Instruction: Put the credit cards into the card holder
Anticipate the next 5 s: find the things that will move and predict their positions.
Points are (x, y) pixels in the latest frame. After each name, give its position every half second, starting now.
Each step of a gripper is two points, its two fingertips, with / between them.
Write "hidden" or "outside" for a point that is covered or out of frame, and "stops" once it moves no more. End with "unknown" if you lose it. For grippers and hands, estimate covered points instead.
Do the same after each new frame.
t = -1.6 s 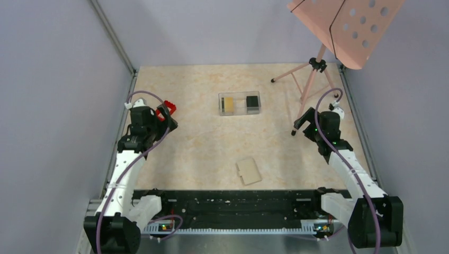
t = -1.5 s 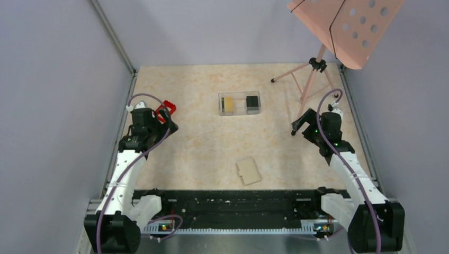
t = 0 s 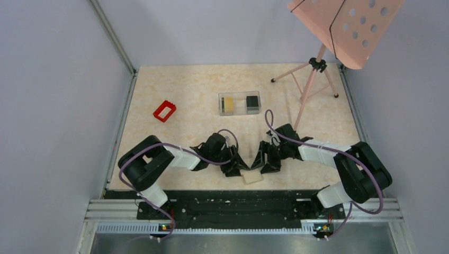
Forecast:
beige card holder with blue sleeves: (249, 171) (246, 168) (243, 165) (239, 163) (236, 164) (236, 162) (233, 161) (229, 160) (230, 156) (231, 153) (224, 137)
robot's left gripper: (243, 173)/(249, 168) (244, 165)/(244, 165) (239, 160)/(239, 160) (237, 163)/(237, 163) (231, 166)/(240, 161) (238, 163)/(239, 163) (226, 157)/(227, 157) (229, 160)/(230, 161) (236, 159)/(237, 159) (234, 163)/(234, 163) (220, 142)/(220, 142)
robot's right gripper: (251, 168)/(260, 172) (248, 165)/(256, 169) (245, 158)/(251, 161) (245, 158)/(247, 161) (243, 161)/(243, 161) (241, 157)/(242, 158) (239, 147)/(245, 150) (239, 147)/(245, 150) (236, 154)/(237, 155) (234, 150)/(234, 150) (239, 134)/(245, 137)

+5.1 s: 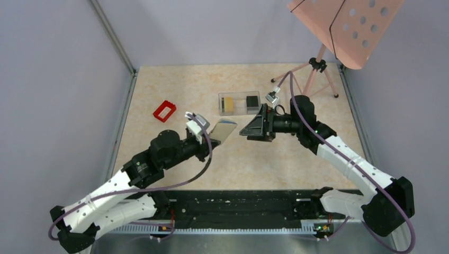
beige card holder with blue sleeves: (222, 132) (227, 135) (230, 137) (231, 139) (243, 142) (249, 154) (250, 157) stops
robot's left gripper: (219, 140)/(220, 141) (215, 130)/(215, 130) (216, 129)/(216, 129) (213, 129)/(219, 138) (225, 151)/(244, 166) (226, 143)/(240, 146) (251, 155)/(258, 155) (252, 165)/(256, 166) (244, 153)/(251, 155) (251, 162)/(254, 162) (263, 179)/(265, 181)
robot's right gripper: (240, 132)/(247, 137) (239, 123)/(243, 133) (233, 126)/(236, 136) (233, 130)/(233, 130) (250, 132)/(250, 132) (253, 148)/(253, 148) (253, 150)/(253, 150) stops

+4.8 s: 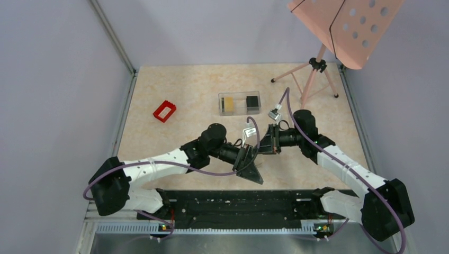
beige card holder with blue sleeves: (249, 157) (250, 160) (250, 162) (251, 165) (245, 157) (238, 148) (238, 146) (244, 149) (248, 154) (248, 163) (245, 166)
robot's left gripper: (262, 179)/(263, 180) (256, 156)/(259, 159) (242, 160)/(247, 163) (244, 167)/(244, 167) (236, 152)/(236, 152) (231, 150)/(231, 150) (231, 150)/(231, 150) (220, 151)/(234, 151) (208, 146)/(224, 151) (229, 148)/(238, 161) (245, 151)/(250, 168)
robot's right gripper: (251, 151)/(251, 151) (252, 153)/(252, 154) (254, 158)/(254, 158) (252, 156)/(252, 156) (244, 156)/(247, 159) (244, 155)/(245, 156) (243, 156)/(244, 157) (243, 153)/(243, 153) (244, 150)/(244, 150) (247, 156)/(247, 156) (246, 158)/(246, 158)

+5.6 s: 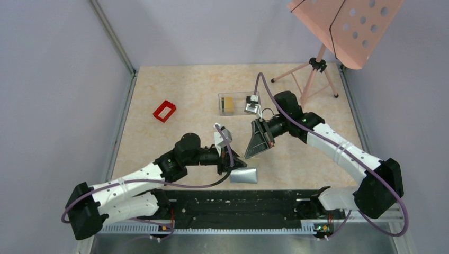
beige card holder with blue sleeves: (243, 167) (238, 166) (239, 166) (240, 165) (245, 156) (247, 150) (247, 150) (247, 150) (247, 150) (248, 152) (248, 154)
robot's left gripper: (247, 163)/(247, 163) (239, 161)/(239, 161) (243, 160)/(243, 160) (241, 157)/(241, 157) (222, 151)/(233, 153) (220, 160)/(231, 161) (226, 158)/(236, 159) (221, 152)/(231, 153) (224, 155)/(234, 155) stops
robot's right gripper: (244, 157)/(244, 157) (245, 150)/(246, 148) (244, 156)/(245, 154) (244, 155)/(244, 155) (251, 142)/(251, 142) (251, 142)/(252, 142) (251, 143)/(251, 143) (251, 142)/(251, 142) (251, 143)/(251, 143) stops

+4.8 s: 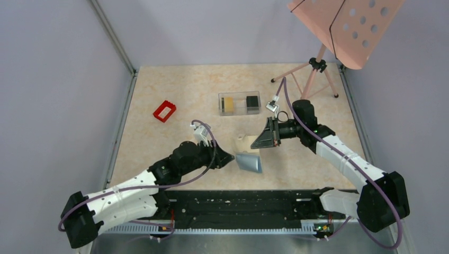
robot's left gripper: (228, 156)/(234, 156) (228, 160)/(234, 160) (232, 157)/(237, 158) (230, 155)/(236, 157) (231, 153)/(238, 156) (227, 147)/(236, 151) (228, 147)/(237, 150) (239, 148)/(244, 153) (237, 146)/(237, 146) (234, 146)/(234, 146) (247, 154)/(247, 154)

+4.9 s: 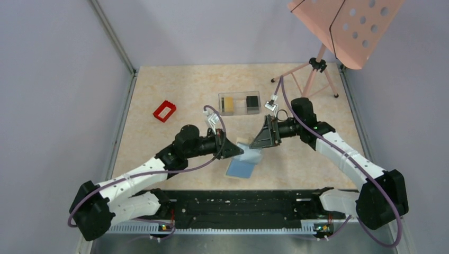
robot's left gripper: (243, 151)/(243, 151) (252, 155)/(252, 155) (245, 152)/(247, 152) (242, 159)/(242, 159) (239, 160)/(239, 160) (237, 163)/(237, 163) (237, 162)/(238, 162) (238, 163)/(238, 163) (237, 164)/(237, 164) (231, 159)/(236, 159) (216, 140)/(225, 140)
robot's right gripper: (249, 146)/(254, 146) (248, 163)/(251, 161) (248, 159)/(248, 159) (249, 152)/(249, 153) (248, 149)/(254, 148) (242, 161)/(252, 157) (244, 157)/(257, 152) (246, 157)/(254, 155) (246, 159)/(247, 158) stops

